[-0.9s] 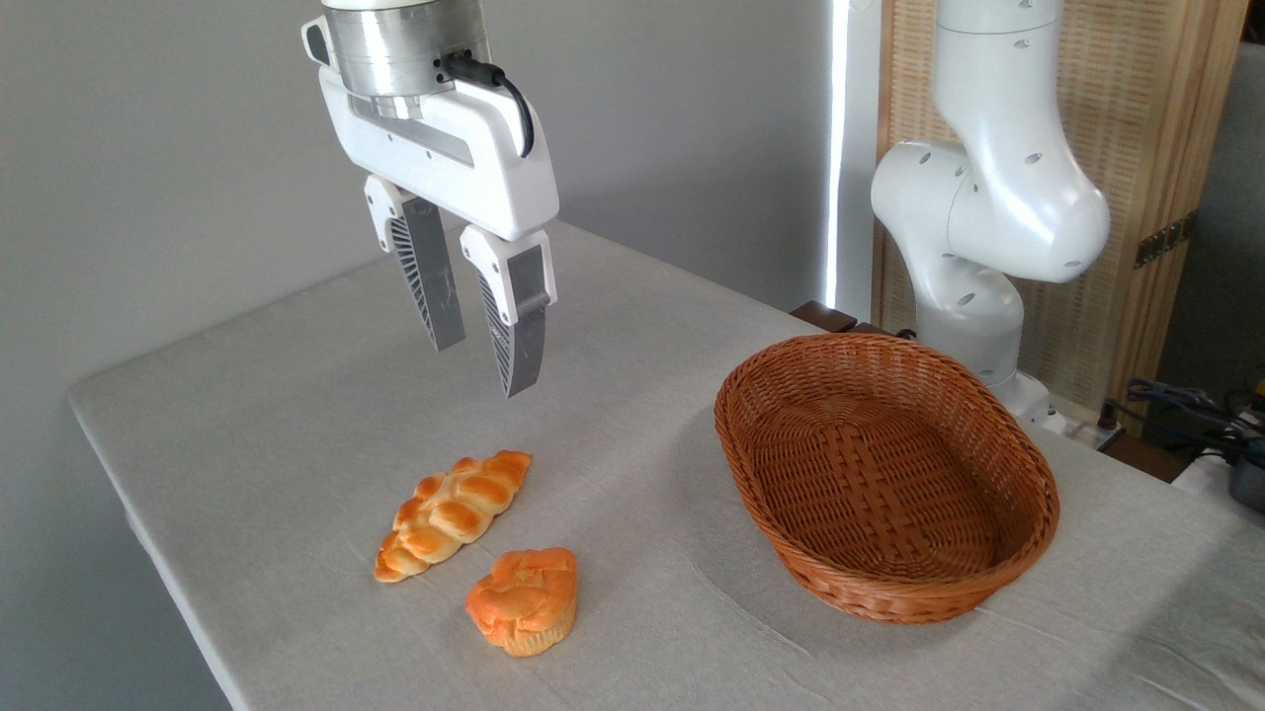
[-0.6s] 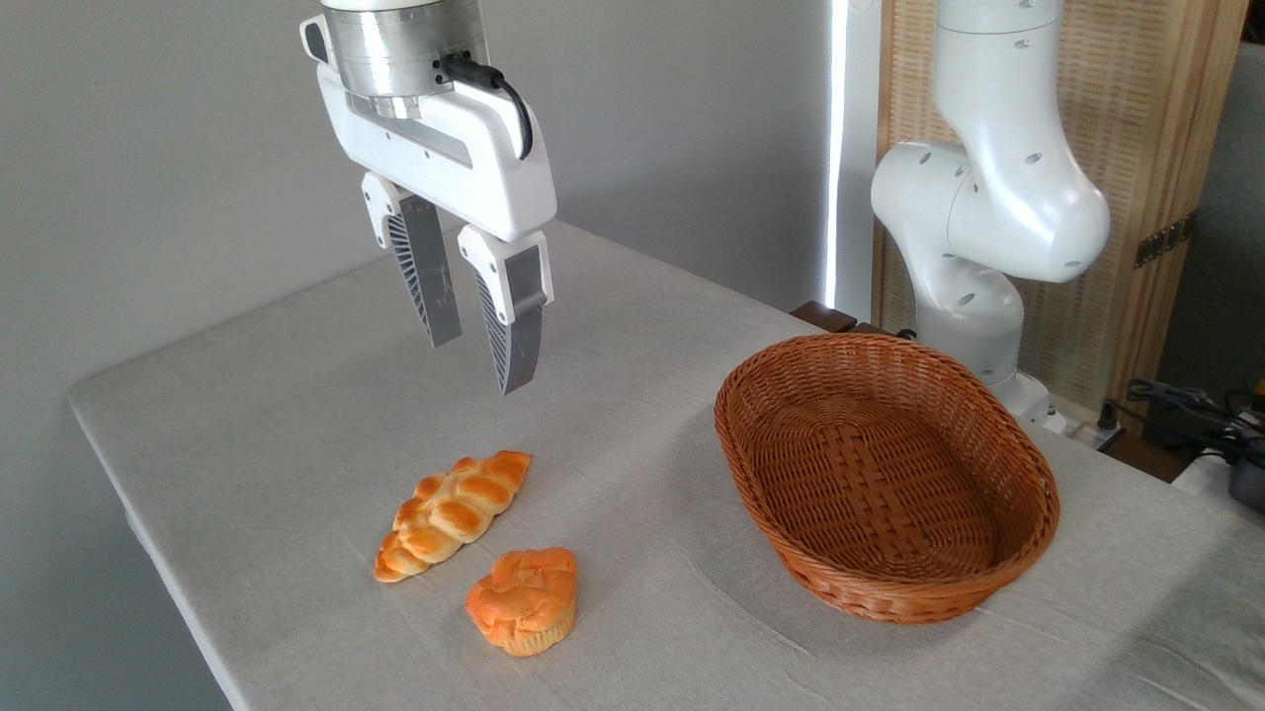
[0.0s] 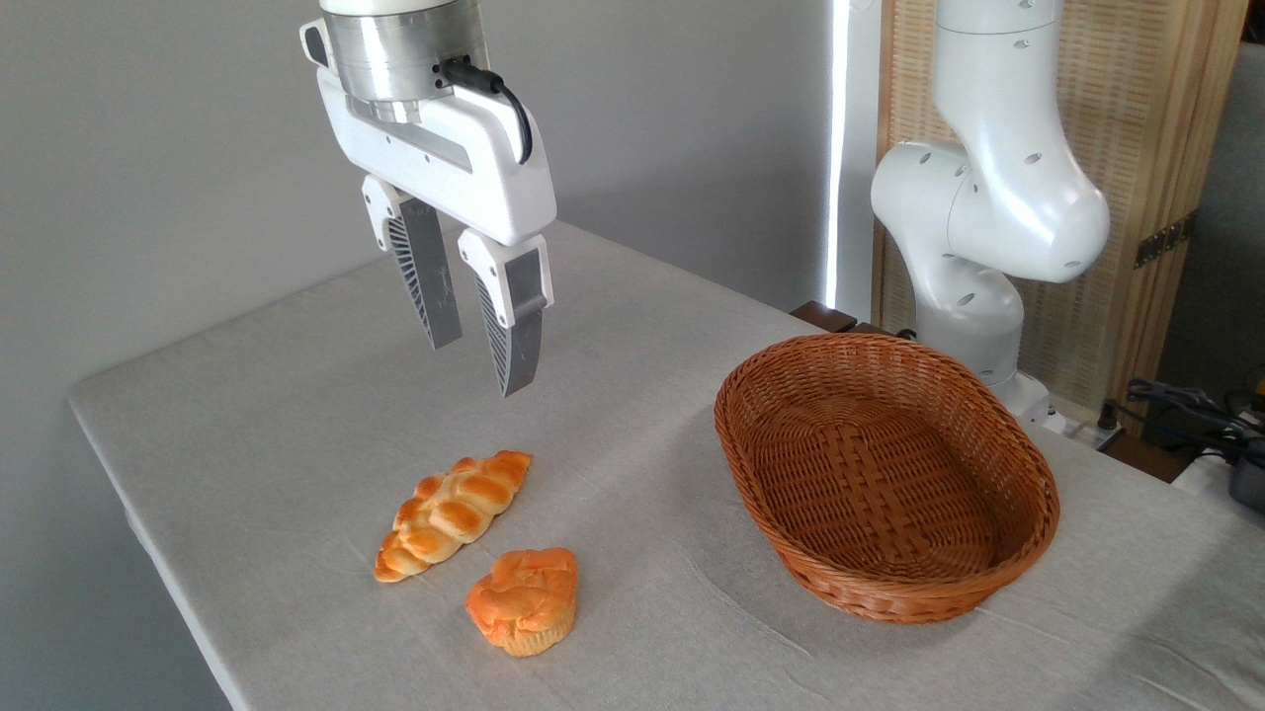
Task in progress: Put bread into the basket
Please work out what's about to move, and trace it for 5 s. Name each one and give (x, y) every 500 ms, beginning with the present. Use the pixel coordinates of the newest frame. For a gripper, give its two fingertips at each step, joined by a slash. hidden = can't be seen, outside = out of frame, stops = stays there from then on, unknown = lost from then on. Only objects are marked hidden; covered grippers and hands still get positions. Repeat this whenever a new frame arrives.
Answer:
braided bread loaf: (453, 513) (453, 513) (453, 513) (451, 511) (449, 510) (451, 510) (435, 453) (648, 336) (759, 353) (816, 350) (831, 401)
white gripper with grey fingers: (449, 344)/(518, 391) (421, 378)/(485, 425) (423, 428)/(483, 471) (433, 492)/(486, 529) (436, 498)/(479, 530) (442, 500)/(469, 520) (425, 436)/(451, 455) (638, 326)/(659, 343) (749, 345)/(761, 367) (805, 344)/(817, 367) (816, 354)/(835, 385)

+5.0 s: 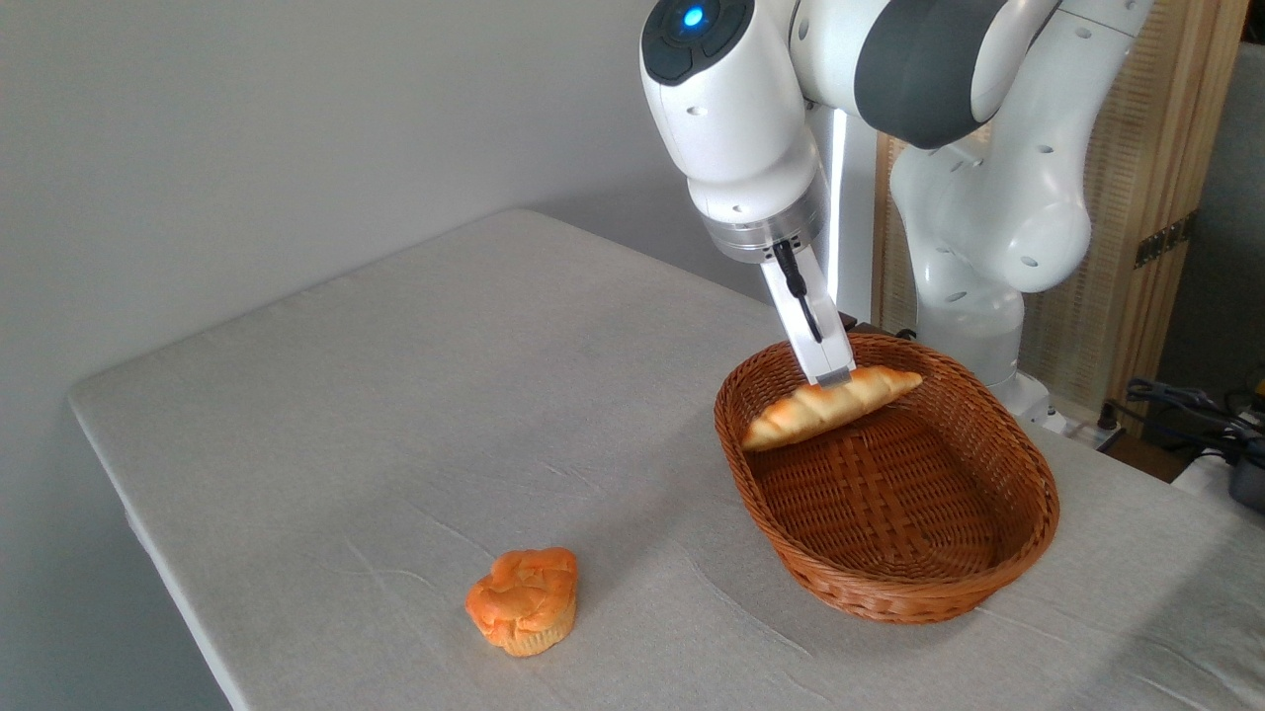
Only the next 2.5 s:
braided bread loaf: (832, 407) (846, 442) stops
white gripper with grey fingers: (816, 355)/(836, 387) (757, 300)/(773, 342) (568, 259)/(601, 312) (472, 279)/(527, 329) (453, 297)/(510, 342) (453, 300)/(512, 346)

